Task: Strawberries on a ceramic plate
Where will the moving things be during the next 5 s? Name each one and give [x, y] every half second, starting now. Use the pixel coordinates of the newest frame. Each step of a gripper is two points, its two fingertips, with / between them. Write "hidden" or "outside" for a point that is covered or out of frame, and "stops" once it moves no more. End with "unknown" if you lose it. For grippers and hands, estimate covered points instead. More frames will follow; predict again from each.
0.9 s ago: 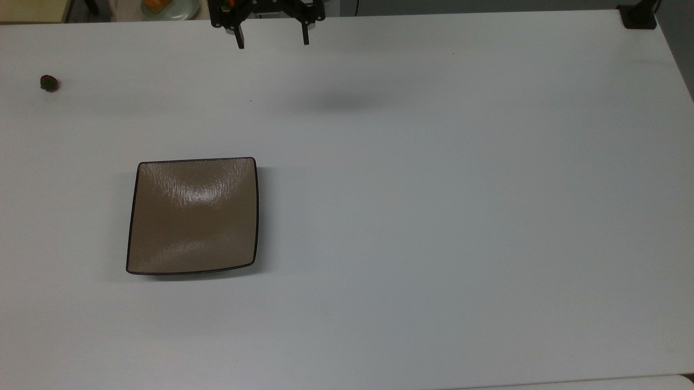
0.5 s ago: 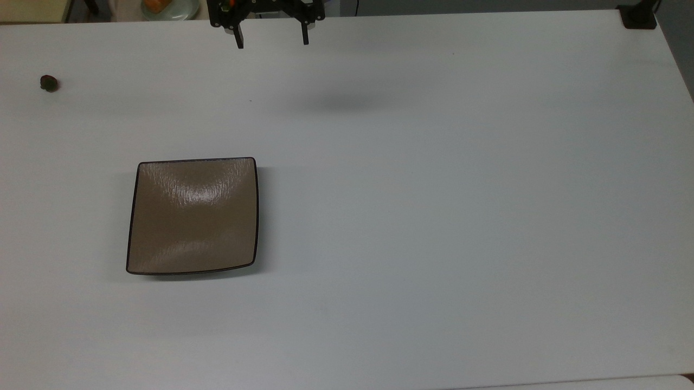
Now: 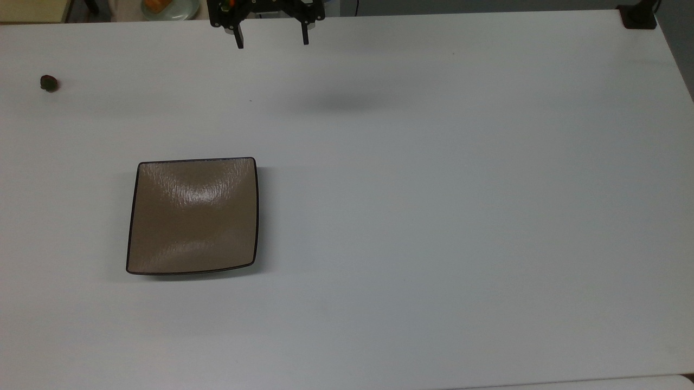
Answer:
gripper: [244, 48]/[302, 45] [244, 48]/[303, 45] [242, 49]/[300, 46] [231, 51]/[289, 48] [156, 41]/[214, 37] [61, 29]/[117, 29] [23, 47]/[74, 50] [25, 67]/[73, 67] [31, 83]/[77, 82] [37, 85]/[72, 83] [44, 87]/[57, 87]

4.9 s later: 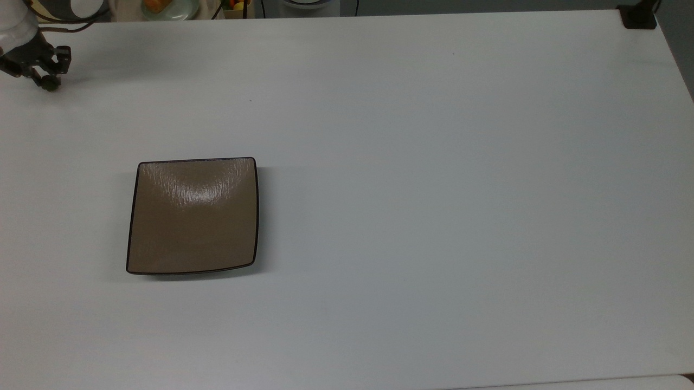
small red strawberry with green top: [50, 82] [48, 78] [46, 70] [49, 56] [97, 95] [144, 160] [177, 204] [186, 220] stops
gripper: [42, 87]/[60, 86] [44, 87]/[57, 87] [39, 74]/[54, 73] [39, 57]/[56, 55] [96, 92]/[113, 89] [133, 165]/[150, 163] [170, 212]/[186, 209] [180, 218]/[200, 215] [158, 214]/[211, 205] [138, 125]/[198, 122] [162, 14]/[223, 14]

